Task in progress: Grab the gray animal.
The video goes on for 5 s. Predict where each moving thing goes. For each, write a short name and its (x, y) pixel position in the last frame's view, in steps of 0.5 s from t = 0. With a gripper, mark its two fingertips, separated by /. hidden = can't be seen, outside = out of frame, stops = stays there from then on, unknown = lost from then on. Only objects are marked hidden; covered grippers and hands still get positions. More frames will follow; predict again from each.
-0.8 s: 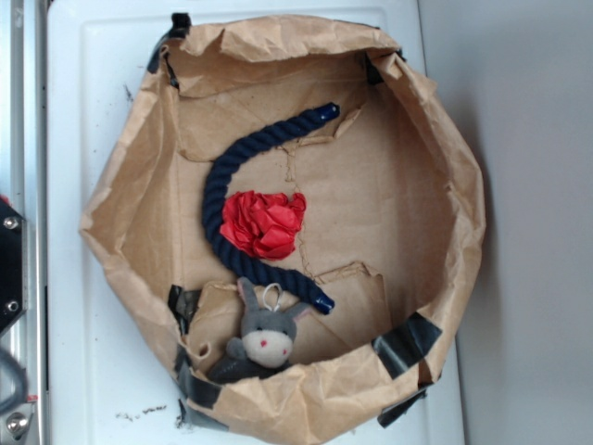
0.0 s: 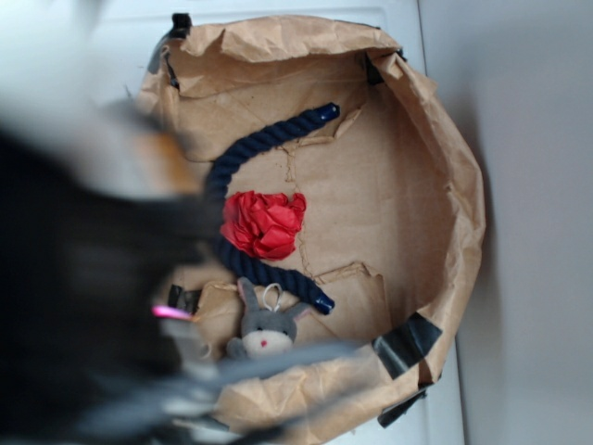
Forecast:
crumpled red paper: (263, 224) hidden (263, 224) (263, 224) hidden hidden hidden (254, 215) hidden (258, 201) (258, 201)
black robot gripper: outside (218, 209)/(317, 260) (237, 133)/(308, 197) (233, 189)/(306, 235) (248, 230)/(321, 268) (274, 261)/(342, 293) (300, 259)/(360, 285) (288, 245)/(350, 269) (248, 248)/(313, 280) (236, 316)/(293, 345) (233, 336)/(281, 367)

